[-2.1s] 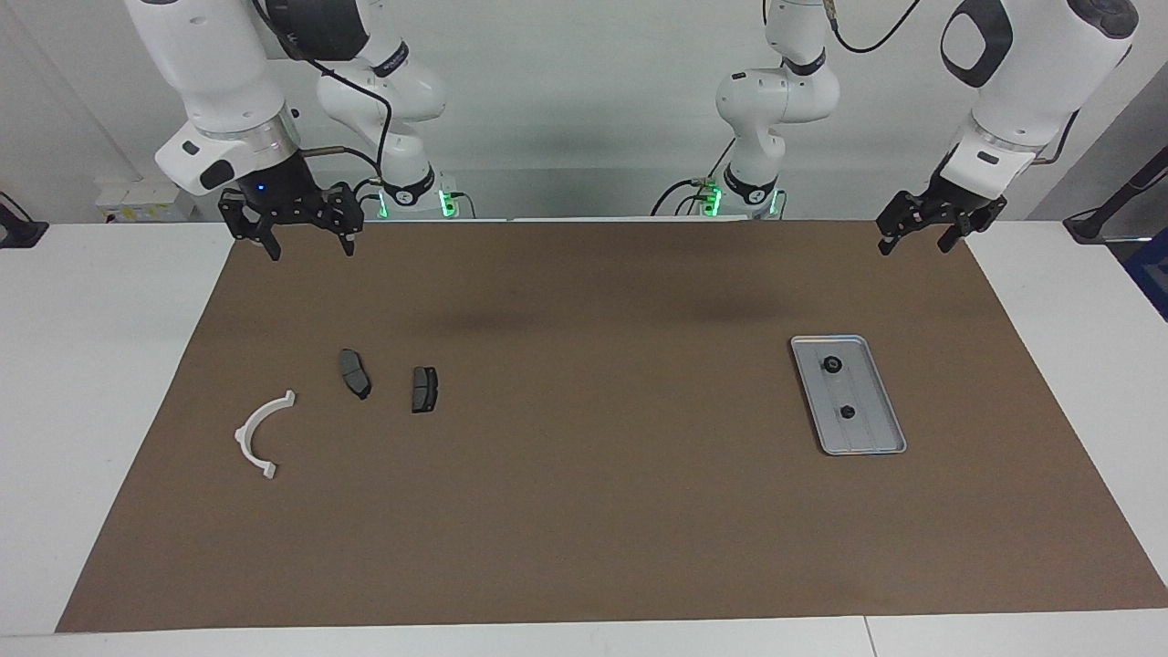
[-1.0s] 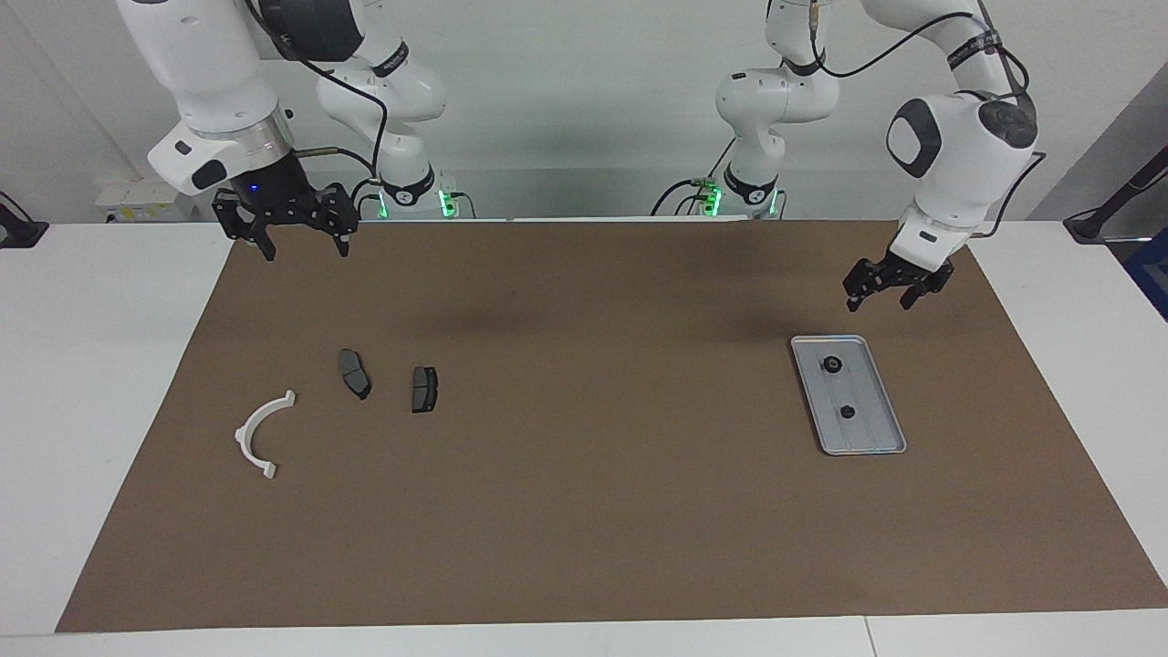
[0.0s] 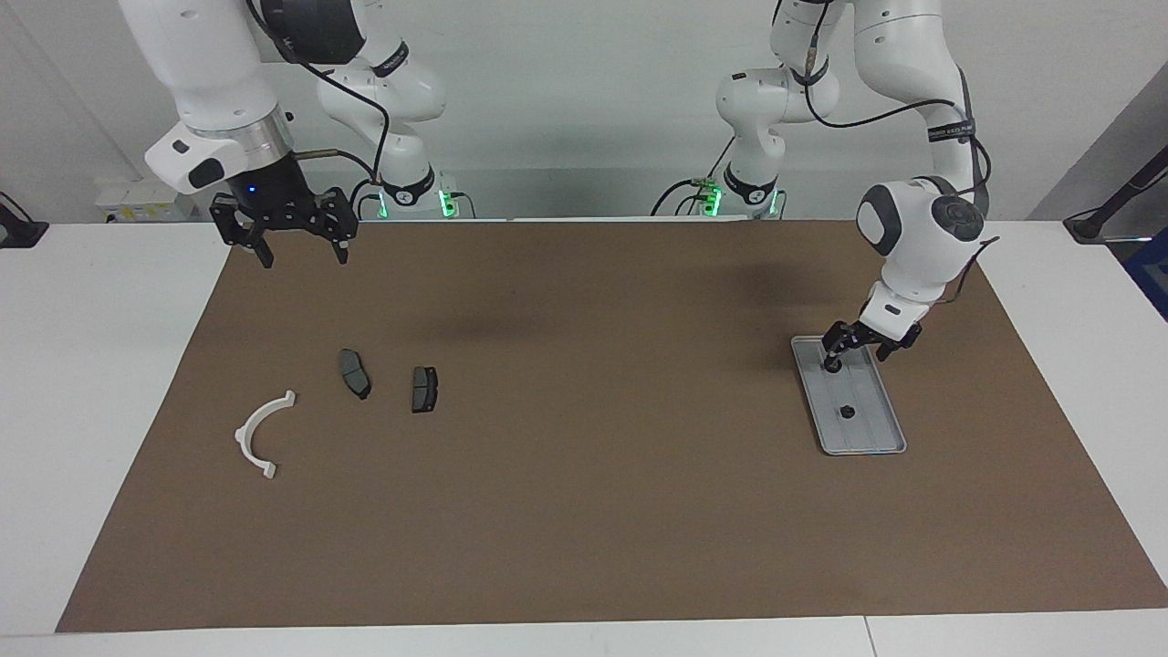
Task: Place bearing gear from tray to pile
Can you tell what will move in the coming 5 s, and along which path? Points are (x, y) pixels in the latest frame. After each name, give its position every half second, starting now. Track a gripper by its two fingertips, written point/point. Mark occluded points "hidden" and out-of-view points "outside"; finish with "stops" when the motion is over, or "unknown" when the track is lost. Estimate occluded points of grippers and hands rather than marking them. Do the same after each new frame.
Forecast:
larger black bearing gear: (832, 363) (832, 363) (832, 363) (832, 363) (845, 364) (808, 367) (726, 382) (665, 406) (641, 408) stops
robot's left gripper: (834, 362)/(880, 358) (818, 362)/(863, 359) (814, 364)/(859, 361) (815, 367)/(854, 364) (833, 371)/(850, 369) (816, 371)/(834, 368) (691, 391)/(710, 386) (652, 417)/(669, 412) (636, 413)/(653, 408) (628, 412)/(645, 407) (622, 410)/(665, 398)
robot's right gripper: (271, 263)/(341, 259) (271, 265)/(340, 261) (282, 266)/(349, 262) (284, 266)/(350, 262) (295, 291)/(359, 286) (331, 333)/(391, 327) (340, 341)/(400, 335) stops

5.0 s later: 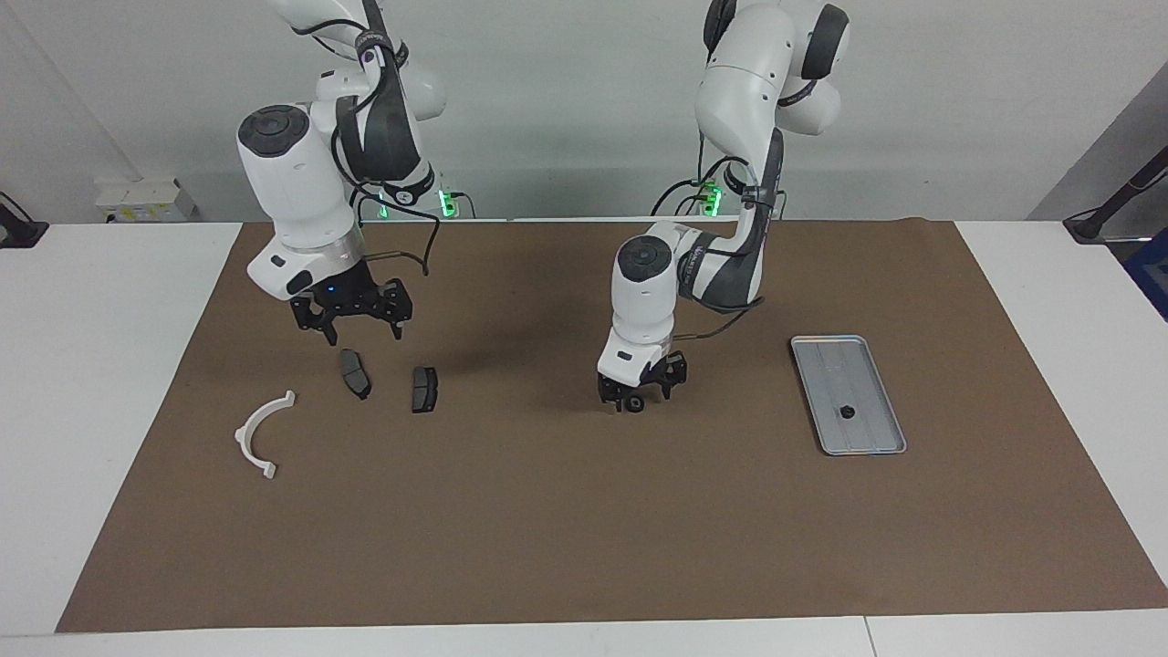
smaller black bearing gear: (847, 411) (847, 411) (847, 411) (847, 411) (847, 411) (847, 411) (847, 411) (847, 411) (847, 411) (854, 417) (869, 429)
robot's left gripper: (622, 410)/(664, 398) (721, 393)/(773, 376) (870, 373)/(925, 360) (924, 375)/(977, 368) (889, 410)/(938, 404) (841, 415)/(891, 411) (835, 412)/(883, 407) (832, 412)/(879, 408) (844, 415)/(859, 413) (875, 410)/(887, 408) (882, 429)/(891, 424)
robot's right gripper: (336, 341)/(396, 336) (350, 339)/(409, 334) (439, 318)/(495, 320) (515, 324)/(567, 330) (560, 332)/(611, 337) (595, 344)/(644, 354) (605, 366)/(653, 380) (608, 378)/(655, 393) (611, 390)/(657, 405) (612, 392)/(654, 407) (619, 398)/(646, 407)

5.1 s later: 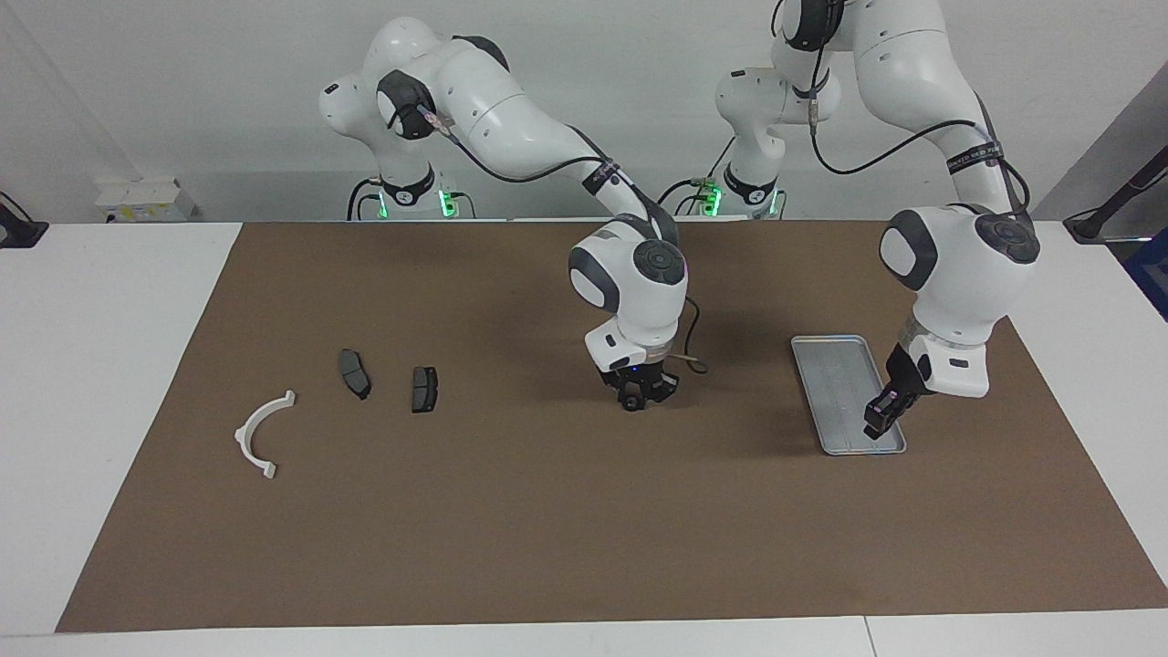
larger black bearing gear: (633, 403) (630, 403) (588, 403) (516, 399) (447, 408) (390, 428) (352, 446) (335, 455) (330, 459) stops
smaller black bearing gear: (872, 433) (875, 422) (862, 430) (823, 421) (727, 402) (646, 382) (623, 383) stops
robot's left gripper: (875, 435)/(883, 428) (876, 425)/(887, 420) (863, 433)/(872, 427) (825, 428)/(836, 423) (689, 397)/(702, 393) (623, 383)/(635, 380) (618, 389)/(630, 385) (613, 389)/(624, 385) (614, 388)/(625, 385) (611, 389)/(628, 385) (608, 394)/(645, 384)
robot's right gripper: (622, 400)/(642, 407) (623, 401)/(640, 407) (580, 400)/(599, 407) (497, 395)/(519, 397) (414, 411)/(437, 409) (364, 442)/(387, 437) (332, 453)/(354, 447) (324, 456)/(345, 452) (318, 465)/(339, 460) stops

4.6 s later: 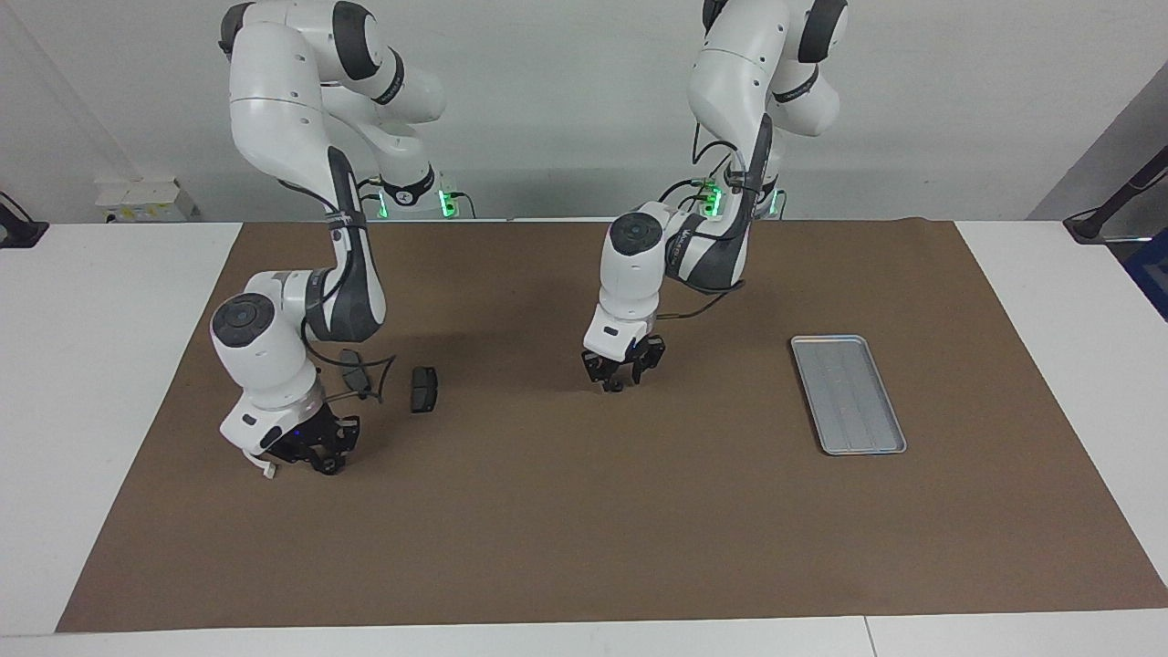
robot's left gripper: (607, 390)/(634, 383) (621, 400)/(661, 389) (761, 426)/(805, 408) (924, 392)/(970, 375) (986, 313)/(1037, 297) (959, 292)/(1008, 281) (951, 265)/(1002, 255) (954, 264)/(1005, 255) (952, 263)/(1002, 254) stops
robot's right gripper: (319, 466)/(340, 462) (319, 467)/(340, 462) (319, 466)/(340, 462) (315, 467)/(345, 460) (304, 467)/(360, 455) (347, 445)/(404, 437) (444, 388)/(499, 392) (519, 354)/(571, 364) (569, 334)/(621, 340) (587, 346)/(636, 353) (591, 364)/(638, 373)

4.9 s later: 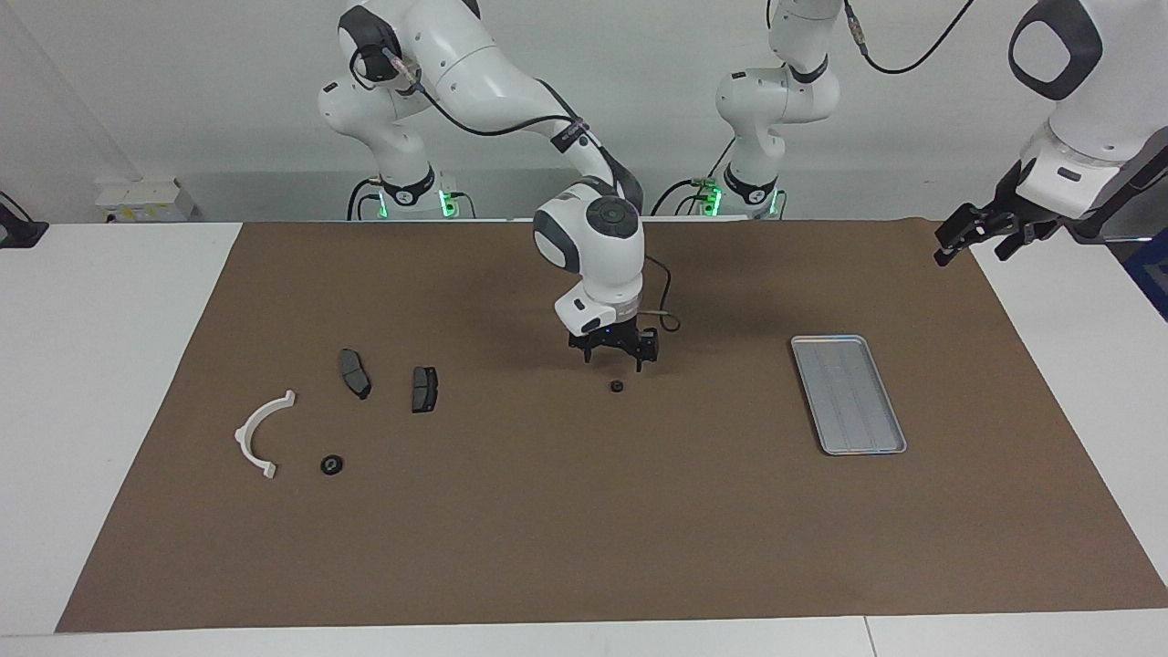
smaller black bearing gear: (617, 385) (617, 385) (617, 385) (617, 385) (617, 385) (615, 387) (610, 390) (585, 397) (500, 414) (422, 431) (397, 443)
robot's left gripper: (944, 260)/(1000, 254) (942, 263)/(996, 254) (942, 263)/(996, 254) (942, 263)/(996, 254) (943, 262)/(997, 253) (943, 262)/(997, 253) (943, 262)/(997, 253) (935, 263)/(990, 255) (890, 266)/(949, 263) (895, 266)/(953, 262) (914, 262)/(971, 256)
robot's right gripper: (591, 362)/(638, 371) (590, 366)/(635, 378) (585, 372)/(631, 385) (594, 380)/(633, 390) (601, 385)/(626, 392) (607, 388)/(619, 392) (598, 392)/(610, 395) (541, 401)/(555, 404) (466, 414)/(480, 414) (413, 438)/(428, 436) (389, 447)/(403, 445)

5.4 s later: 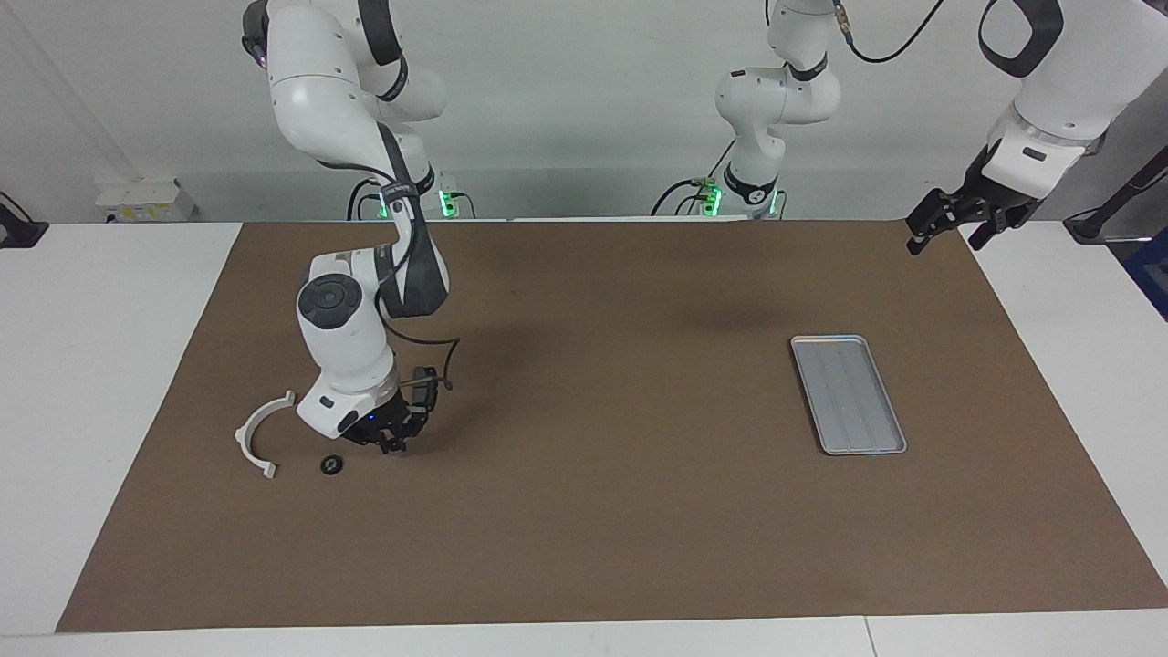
robot's left gripper: (927, 236)/(983, 230) (928, 235)/(983, 229) (923, 236)/(979, 230) (904, 238)/(961, 233) (900, 238)/(958, 233) (900, 238)/(958, 233) (895, 239)/(953, 235) (892, 241)/(951, 238) (889, 247)/(948, 244) stops
robot's right gripper: (387, 451)/(401, 449) (389, 459)/(403, 456) (390, 460)/(404, 458) (377, 460)/(418, 453) (369, 459)/(424, 449) (366, 459)/(421, 450) (347, 430)/(406, 422) (306, 308)/(372, 304) (310, 231)/(376, 224) (304, 229)/(369, 224) (293, 237)/(358, 234)

